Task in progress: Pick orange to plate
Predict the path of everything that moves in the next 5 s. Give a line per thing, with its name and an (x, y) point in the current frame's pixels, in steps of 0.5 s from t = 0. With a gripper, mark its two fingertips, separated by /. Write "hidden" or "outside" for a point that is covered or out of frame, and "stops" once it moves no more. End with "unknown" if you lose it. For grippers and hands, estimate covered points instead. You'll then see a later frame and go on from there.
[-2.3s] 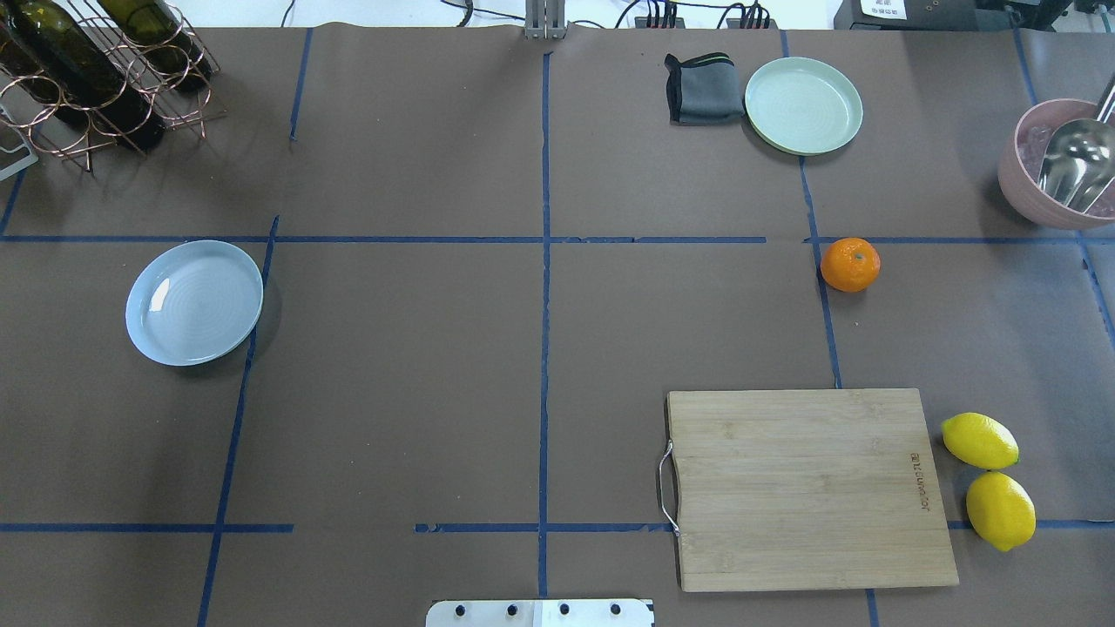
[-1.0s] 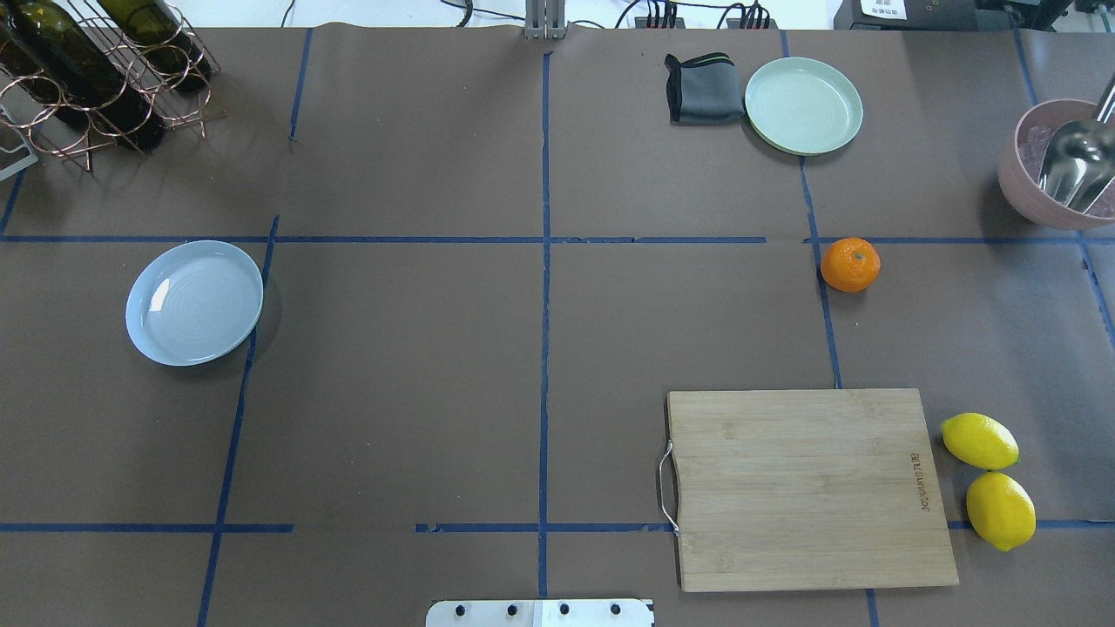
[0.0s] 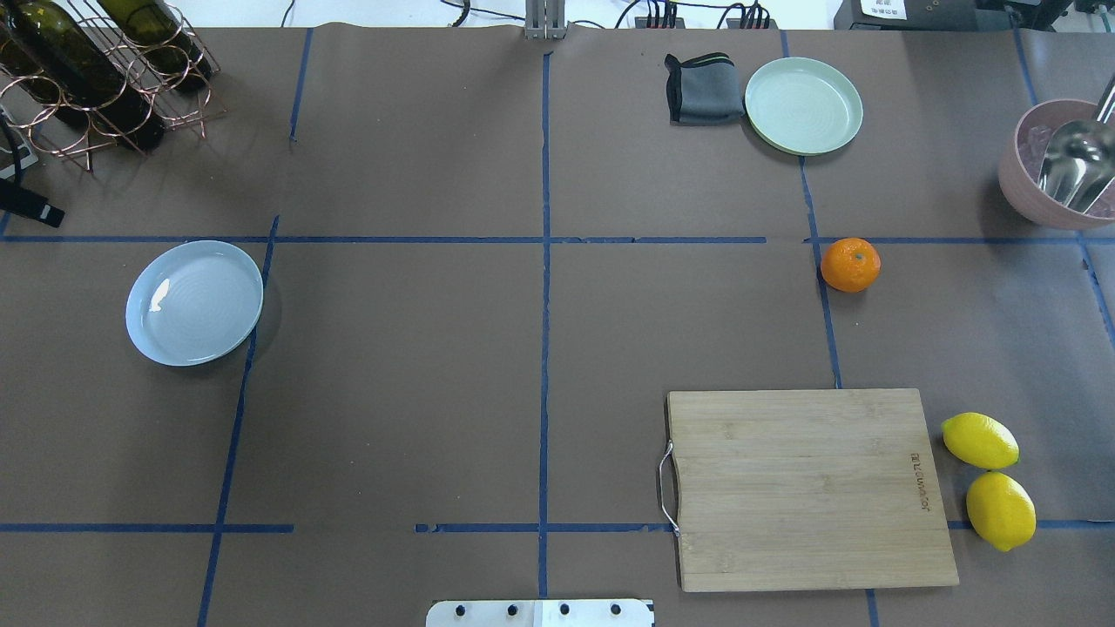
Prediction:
light blue plate: (193, 303) (193, 303) (193, 303) (193, 303) (193, 303) (198, 305) (209, 309) (275, 246) (370, 188) (531, 265) (552, 283)
robot's left gripper: outside/(55, 219) (53, 269)/(110, 275) (89, 288)/(145, 290) (103, 287)/(152, 288) (112, 296)/(155, 298) (125, 304)/(158, 305) (147, 304)/(148, 304) (136, 259)/(137, 259) (303, 203)/(305, 203) (473, 289)/(475, 288) (484, 300)/(486, 299)

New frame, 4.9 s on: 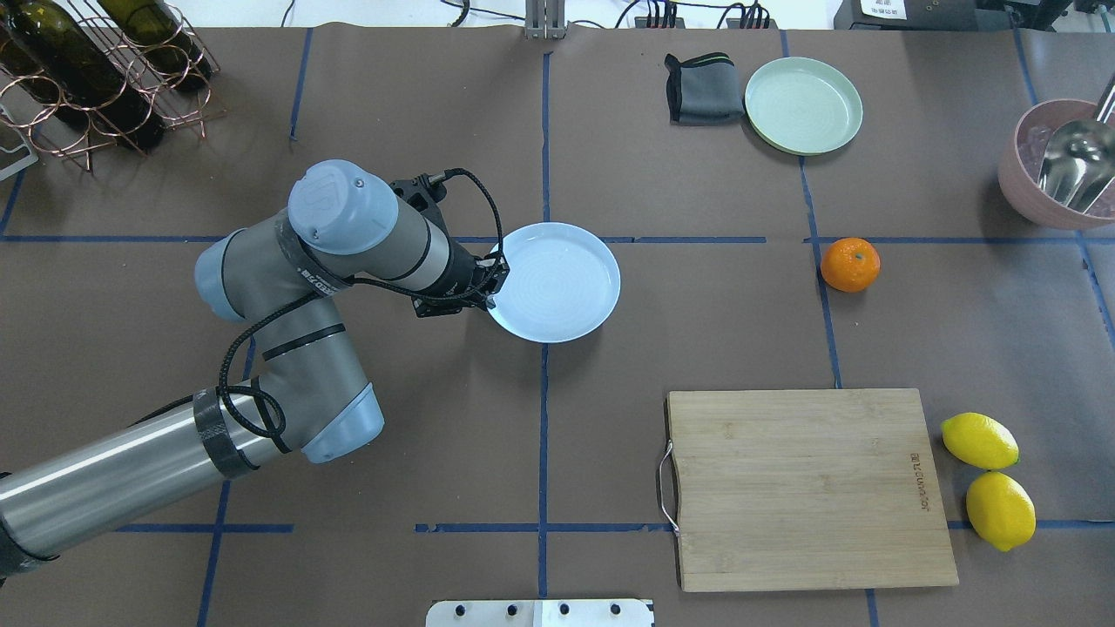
orange: (850, 265) (850, 265) (850, 265) (850, 265) (850, 265) (850, 265) (850, 265) (850, 265) (843, 259) (833, 251) (746, 232)
robot's left gripper: (486, 300)/(488, 300) (470, 298)/(487, 290) (431, 253)/(489, 227) (379, 196)/(444, 178) (359, 177)/(426, 159) (359, 173)/(426, 155) (347, 169)/(414, 150) (342, 169)/(409, 151) stops
robot's right gripper: outside outside outside (1014, 224)/(1081, 228) (882, 223)/(945, 227) (834, 224)/(895, 226) (818, 237)/(877, 238) (820, 252)/(880, 253) (814, 262)/(871, 263) (806, 245)/(853, 251) (720, 192)/(769, 203)

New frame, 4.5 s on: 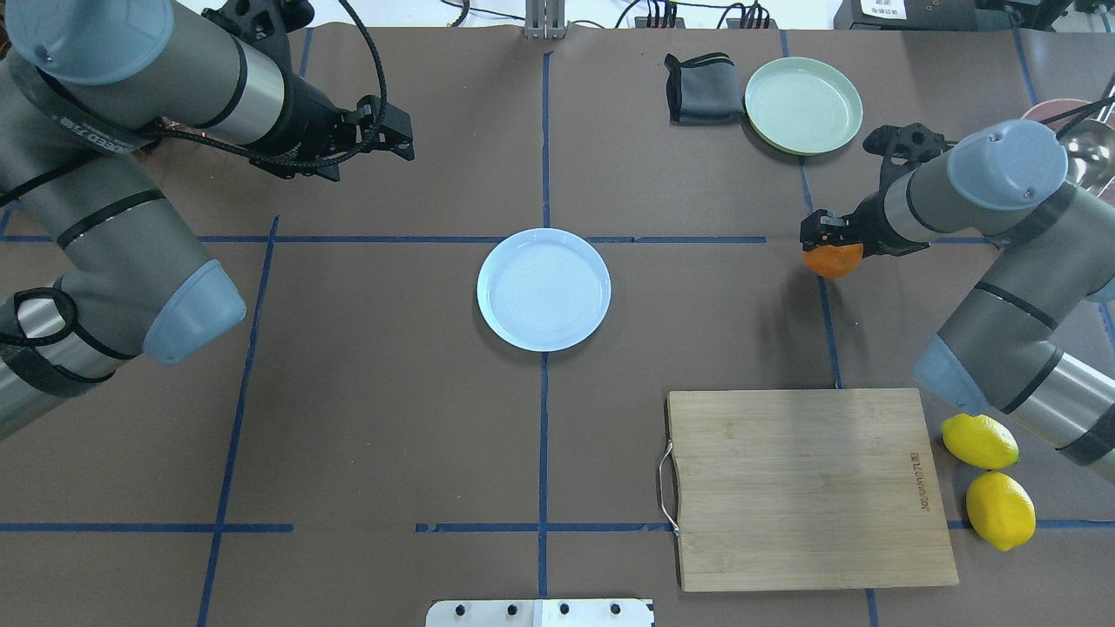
orange: (833, 251) (746, 232) (658, 214) (580, 204) (544, 233) (537, 252) (534, 267) stops
robot's left gripper: (338, 170)/(406, 152) (335, 171)/(402, 152) (300, 156)/(368, 139) (246, 142)/(314, 131) (208, 139)/(278, 133) (199, 135)/(269, 128) (196, 132)/(267, 126) (167, 117)/(240, 107) (165, 93)/(236, 84) (105, 88)/(177, 80) outside
robot's right gripper: (806, 244)/(853, 251) (719, 192)/(768, 203) (621, 183)/(671, 196) (552, 194)/(601, 207) (521, 223)/(570, 236) (504, 243)/(566, 262) (530, 201)/(593, 221) (636, 139)/(704, 149) (766, 129)/(834, 133) (891, 136)/(957, 128) (1043, 165)/(1103, 158)

